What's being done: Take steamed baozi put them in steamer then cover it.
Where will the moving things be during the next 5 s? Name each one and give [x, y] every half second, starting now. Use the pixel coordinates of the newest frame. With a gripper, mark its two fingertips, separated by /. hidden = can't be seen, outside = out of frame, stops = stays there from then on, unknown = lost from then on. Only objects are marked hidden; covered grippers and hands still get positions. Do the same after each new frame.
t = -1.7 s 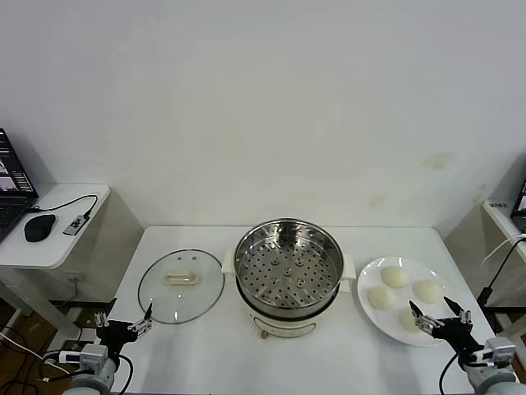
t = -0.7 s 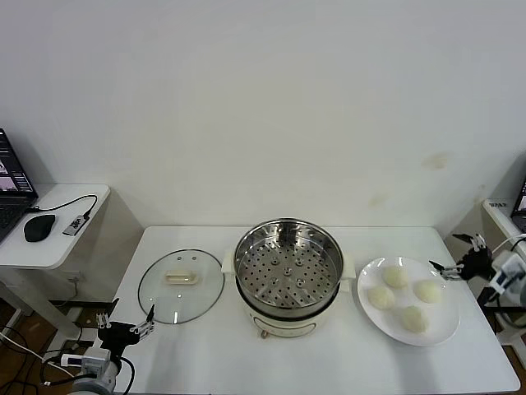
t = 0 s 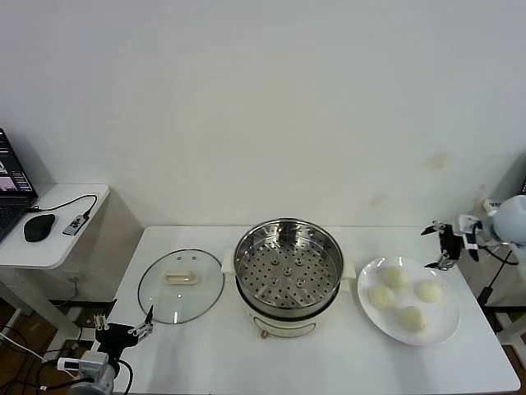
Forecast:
white round baozi: [395, 276] [395, 276] [395, 276] [395, 276] [396, 275] [396, 270] [386, 246] [350, 214] [312, 206] [293, 222] [289, 235]
robot's right gripper: [418, 244]/[424, 273] [407, 259]/[416, 286] [399, 265]/[408, 291] [395, 265]/[403, 290] [395, 270]/[402, 290] [399, 271]/[402, 279] [386, 236]/[389, 245] [337, 203]/[344, 212] [301, 208]/[311, 212] [286, 226]/[298, 228] [286, 239]/[297, 241]

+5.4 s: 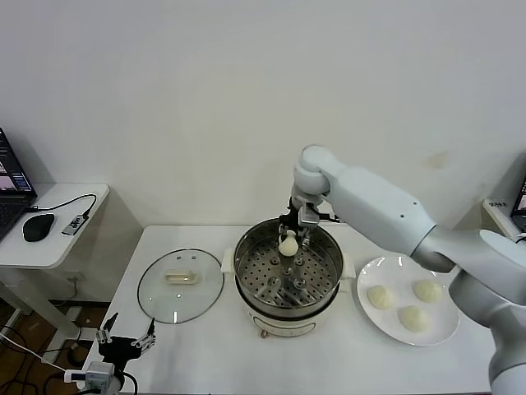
robot's left gripper: [119, 315]/[155, 320] [120, 316]/[156, 321] [122, 315]/[157, 320] [122, 313]/[157, 319] [124, 314]/[160, 320] [124, 316]/[160, 322] [123, 317]/[158, 323] [123, 319]/[158, 325] stops
robot's right gripper: [284, 247]/[295, 249] [276, 247]/[296, 250] [272, 232]/[302, 241] [316, 207]/[341, 232] [378, 223]/[389, 254] [394, 251]/[401, 281] [387, 272]/[394, 301] [383, 282]/[389, 310] [379, 283]/[386, 310] [379, 288]/[385, 314] [383, 288]/[387, 307]

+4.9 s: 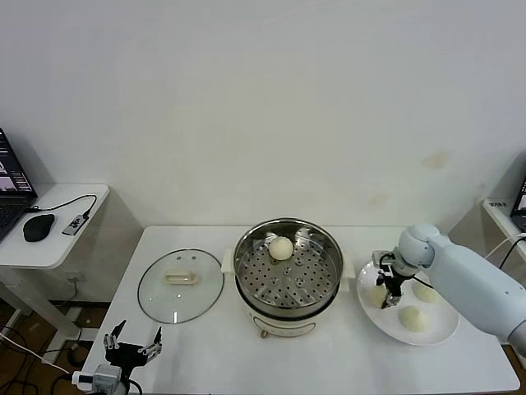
white round baozi: [380, 295] [390, 285] [366, 245] [334, 237] [296, 249] [265, 261] [258, 270] stops
robot's left gripper: [127, 322]/[161, 329] [128, 319]/[163, 325] [121, 311]/[157, 318] [120, 304]/[156, 311] [121, 303]/[158, 309] [124, 303]/[160, 309] [127, 304]/[162, 310] [130, 304]/[166, 310] [130, 306]/[165, 311] [128, 310]/[163, 316] [129, 314]/[165, 320]
robot's right gripper: [382, 289]/[386, 308] [391, 274]/[395, 293] [366, 230]/[371, 250] [317, 226]/[321, 246] [280, 244]/[284, 263] [261, 260]/[265, 279] [257, 264]/[261, 285] [269, 247]/[275, 275] [333, 226]/[341, 256] [388, 247]/[397, 279] [409, 278]/[418, 308]

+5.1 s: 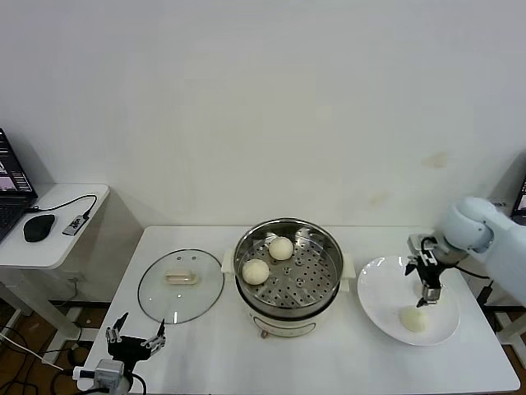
white round baozi: [414, 318] [414, 318] [414, 318] [414, 318] [406, 305] [387, 273] [367, 240] [322, 237] [309, 260] [298, 280] [291, 291]
robot's right gripper: [412, 282]/[421, 312] [418, 300]/[427, 330] [415, 307]/[423, 337] [412, 307]/[420, 336] [418, 313]/[422, 330] [412, 287]/[416, 303] [356, 233]/[365, 249] [313, 241]/[331, 251] [300, 264]/[320, 265] [288, 285]/[307, 283] [283, 296]/[301, 293]

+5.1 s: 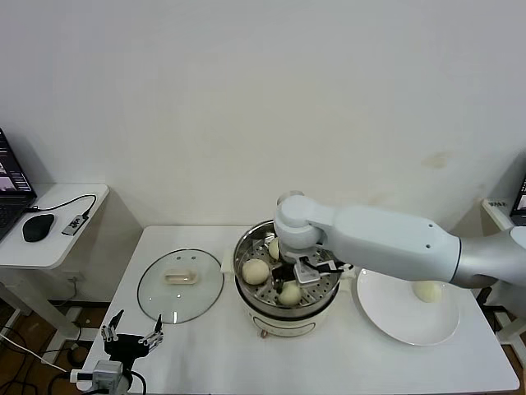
white round baozi: [428, 290] [428, 290] [428, 290] [428, 290] [428, 290] [428, 290] [428, 290] [428, 290] [428, 290] [426, 286] [392, 268]
robot's left gripper: [124, 312]/[161, 316] [126, 312]/[162, 316] [129, 308]/[166, 314] [133, 311]/[168, 317] [130, 317]/[165, 323] [130, 324]/[165, 330] [129, 326]/[164, 332] [129, 327]/[164, 333] [130, 327]/[165, 333] [131, 326]/[165, 333] [132, 317]/[166, 324]
robot's right gripper: [282, 297]/[300, 294] [273, 285]/[306, 282] [306, 232]/[338, 250] [382, 220]/[398, 250] [410, 242]/[420, 270] [424, 266]/[435, 294] [426, 275]/[438, 302] [424, 277]/[436, 304] [424, 279]/[435, 305] [427, 282]/[433, 300] [423, 259]/[428, 277]

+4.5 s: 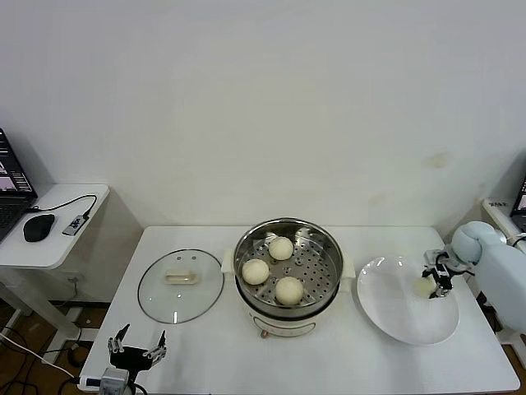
white round baozi: [426, 286] [392, 268] [359, 250] [331, 238] [324, 249] [318, 260] [316, 264] stops
robot's left gripper: [131, 326]/[165, 333] [132, 317]/[166, 324] [125, 307]/[160, 314] [126, 302]/[162, 309] [128, 303]/[163, 309] [130, 304]/[165, 310] [130, 302]/[166, 308] [129, 303]/[165, 308] [129, 296]/[166, 300] [124, 285]/[159, 292] [135, 269]/[155, 287]
robot's right gripper: [427, 282]/[433, 300] [423, 259]/[428, 277] [366, 227]/[371, 246] [328, 235]/[333, 253] [317, 250]/[322, 268] [318, 257]/[323, 275] [319, 246]/[326, 273] [324, 203]/[323, 233] [355, 157]/[332, 183] [436, 189]/[402, 195] [470, 233]/[435, 231]

